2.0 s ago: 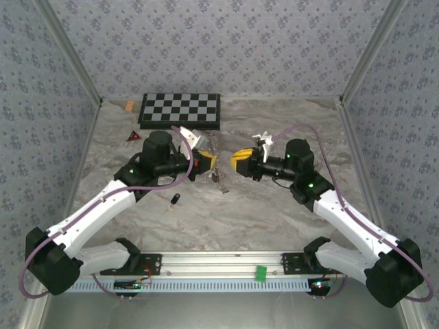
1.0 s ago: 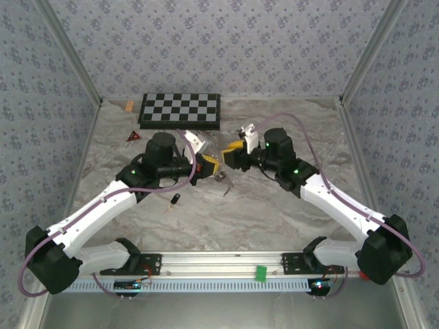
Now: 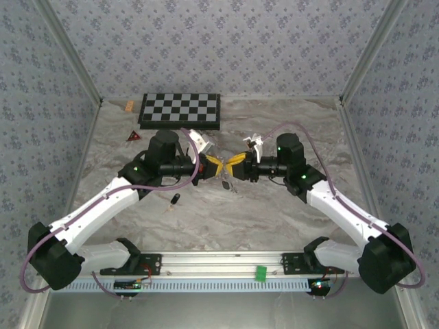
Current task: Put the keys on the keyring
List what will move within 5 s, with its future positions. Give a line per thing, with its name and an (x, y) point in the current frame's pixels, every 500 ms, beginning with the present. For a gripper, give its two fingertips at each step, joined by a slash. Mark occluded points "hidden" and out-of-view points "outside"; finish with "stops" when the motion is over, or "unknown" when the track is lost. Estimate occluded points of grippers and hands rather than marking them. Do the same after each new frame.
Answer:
metal keyring plate: (224, 165) (223, 166) (222, 169) (219, 160) (216, 155) (215, 153) (213, 152) (214, 154) stops
black-tagged key A: (226, 184) (219, 182) (218, 186) (211, 173) (215, 170) (212, 170) (209, 170) (210, 169) (224, 171) (215, 170) (216, 170)
black-tagged key B: (235, 190) (220, 196) (225, 201) (205, 188) (227, 188) (220, 186) (213, 184) (215, 184) (232, 177) (234, 184) (223, 186)
robot's left gripper: (221, 165)/(222, 166) (222, 167)/(222, 167) (222, 168)/(222, 168) (214, 150)/(218, 156) (208, 142)/(211, 145) (210, 142)/(213, 146) (212, 145)/(213, 147) (213, 147)/(213, 147) (212, 151)/(212, 151) stops
robot's right gripper: (226, 167)/(229, 163) (225, 168)/(226, 165) (225, 167)/(225, 167) (221, 158)/(221, 158) (221, 148)/(221, 148) (219, 148)/(219, 148) stops

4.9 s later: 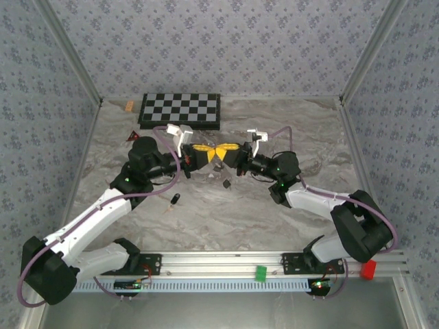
black-tagged key A: (217, 168) (211, 176) (212, 180) (214, 182) (219, 184) (218, 172) (219, 167) (215, 168) stops
black-tagged key B: (227, 184) (212, 191) (211, 194) (216, 193) (215, 188) (228, 180) (226, 184) (223, 187) (223, 186) (223, 184) (222, 182)
robot's left gripper: (214, 151)/(214, 151) (214, 157)/(215, 157) (218, 159)/(218, 160) (218, 160)/(218, 161) (216, 158)/(218, 161) (206, 145)/(210, 150) (208, 143)/(211, 146) (213, 147)/(215, 151) (214, 148)/(215, 151) (214, 147)/(216, 150) (212, 145)/(215, 148)
robot's right gripper: (217, 149)/(217, 148) (224, 150)/(227, 145) (223, 161)/(225, 157) (220, 161)/(221, 158) (219, 160)/(219, 160) (223, 152)/(223, 152) (224, 145)/(224, 145) (221, 147)/(221, 147) stops

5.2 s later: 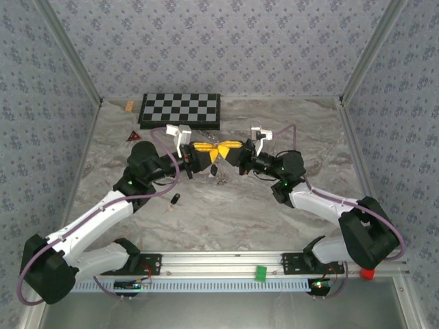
black-tagged key A: (213, 169) (217, 169) (216, 170) (219, 172) (217, 172) (215, 172) (216, 175) (217, 179) (219, 179) (215, 174) (217, 171)
black-tagged key B: (222, 182) (230, 182) (223, 186) (226, 186) (220, 188) (225, 186) (223, 191) (226, 194) (230, 195) stops
robot's left gripper: (215, 147)/(217, 150) (216, 148)/(217, 150) (214, 147)/(215, 148) (213, 147)/(214, 147) (213, 150)/(213, 150) (212, 150)/(212, 150) (212, 153)/(213, 153) (213, 156)/(213, 156) (214, 157)/(214, 158) (212, 157)/(215, 161) (210, 153)/(213, 156)
robot's right gripper: (219, 146)/(219, 146) (219, 146)/(219, 146) (219, 147)/(219, 147) (225, 152)/(226, 148) (232, 155)/(235, 151) (225, 156)/(228, 151) (219, 153)/(222, 150) (219, 156)/(220, 154) (217, 158)/(217, 158) (219, 153)/(219, 153) (219, 149)/(219, 149)

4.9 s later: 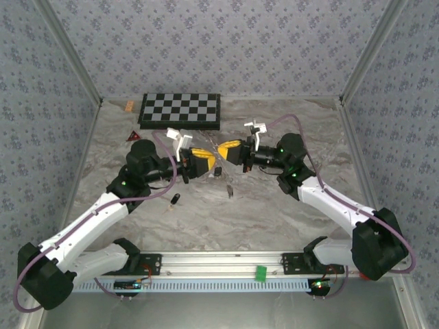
metal keyring plate: (217, 156) (214, 157) (215, 158) (215, 158) (215, 159) (214, 160) (203, 158) (180, 155) (177, 156) (178, 156) (181, 157)
black-tagged key A: (218, 171) (213, 171) (210, 174) (215, 175) (215, 174) (213, 175) (202, 171) (184, 166) (180, 168) (180, 169) (184, 169)
black-tagged key B: (230, 191) (226, 195) (221, 195) (221, 192) (221, 194) (230, 191) (214, 186) (195, 176) (191, 177) (193, 178) (198, 180)
black-tagged key C: (174, 202) (174, 202) (174, 202) (174, 202) (174, 202) (174, 202) (174, 202) (174, 202) (174, 202) (178, 200) (203, 194)
robot's left gripper: (212, 155)/(214, 158) (207, 146)/(209, 149) (211, 149)/(213, 152) (212, 151)/(213, 153) (213, 152)/(214, 152) (212, 156)/(212, 156) (201, 153)/(201, 153) (175, 149)/(175, 149) stops
robot's right gripper: (219, 149)/(219, 149) (217, 151)/(217, 151) (217, 151)/(217, 151) (217, 152)/(217, 152) (216, 152)/(216, 152) (229, 151)/(232, 146) (229, 154)/(235, 152) (196, 175)/(199, 174) (174, 192)/(175, 192) (175, 194)/(175, 194) (204, 187)/(204, 187)

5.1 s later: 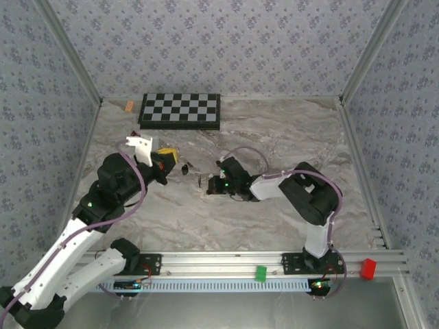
metal keyring plate: (182, 158) (184, 156) (202, 170) (200, 174) (196, 171) (195, 170) (195, 169) (195, 170) (198, 172) (206, 176) (214, 177)
black-tagged key A: (185, 169) (191, 171) (207, 185) (205, 187) (200, 185) (201, 184) (201, 184) (201, 184) (203, 187) (210, 190) (217, 192)
black-tagged key B: (200, 181) (201, 182) (219, 196) (215, 198) (207, 196) (209, 194) (210, 194) (210, 194) (212, 198) (219, 202) (226, 204)
black-tagged key C: (208, 193) (243, 192) (255, 195) hidden hidden hidden hidden hidden hidden (245, 181) (239, 181)
robot's left gripper: (174, 151)/(174, 151) (184, 150)/(184, 151) (204, 167)/(204, 167) (203, 171)/(203, 171) (196, 168)/(196, 168) (195, 167)/(196, 168) (195, 168)/(196, 168) (195, 168)/(196, 168) (199, 171)/(199, 171) (206, 173)/(206, 173) (215, 175)/(216, 175)
robot's right gripper: (211, 185)/(211, 185) (250, 184)/(250, 184) (262, 184)/(267, 185) (249, 192)/(255, 189) (255, 199)/(260, 194) (254, 200)/(257, 195) (255, 196)/(256, 195) (254, 191)/(254, 191) (248, 186)/(248, 186) (248, 179)/(248, 179) (240, 177)/(240, 177)

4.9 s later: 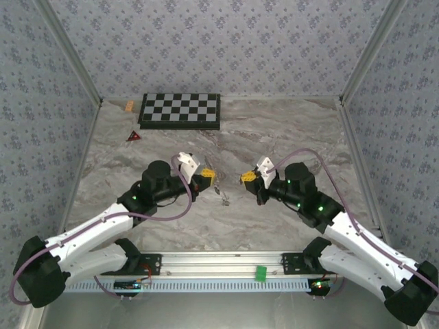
metal keyring plate: (213, 175) (216, 182) stops
black-tagged key A: (217, 190) (217, 198) stops
black-tagged key B: (226, 202) (226, 209) (224, 210) (222, 210) (221, 211) (221, 212) (220, 212) (219, 212) (218, 211) (219, 211) (222, 211)
black-tagged key C: (241, 180) (231, 185) (225, 185) (224, 183) (223, 183) (222, 184) (221, 186) stops
robot's left gripper: (214, 173)/(214, 174) (217, 179)/(217, 180) stops
robot's right gripper: (242, 178)/(242, 178) (232, 184)/(232, 184) (227, 183)/(227, 183) (226, 181)/(226, 181) stops

